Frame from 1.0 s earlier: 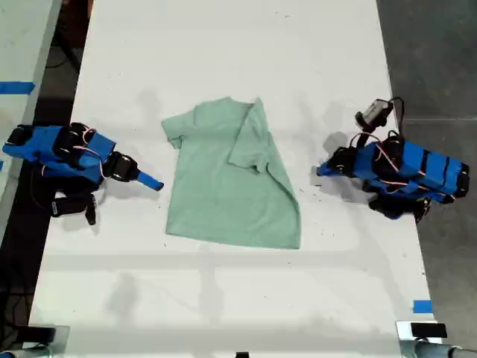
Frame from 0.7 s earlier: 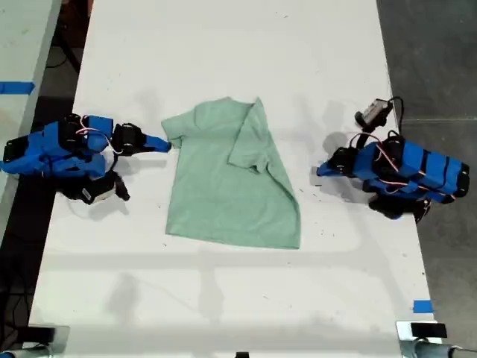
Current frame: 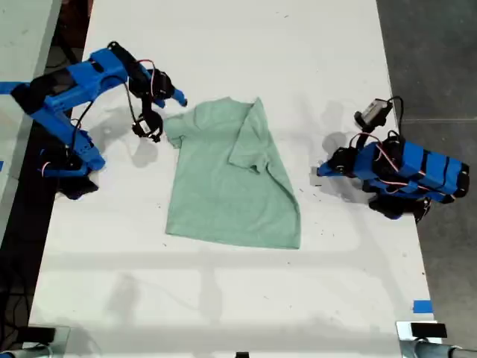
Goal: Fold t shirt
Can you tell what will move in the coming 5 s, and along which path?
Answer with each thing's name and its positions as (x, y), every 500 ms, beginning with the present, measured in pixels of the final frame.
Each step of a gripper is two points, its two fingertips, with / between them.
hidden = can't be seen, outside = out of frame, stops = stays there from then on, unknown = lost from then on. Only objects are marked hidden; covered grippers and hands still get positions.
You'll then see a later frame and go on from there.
robot's left gripper: (171, 99)/(184, 98) (169, 114)/(181, 113) (174, 117)/(174, 117) (222, 117)/(222, 117) (214, 77)/(215, 76) (152, 121)/(152, 121) (172, 151)/(172, 151) stops

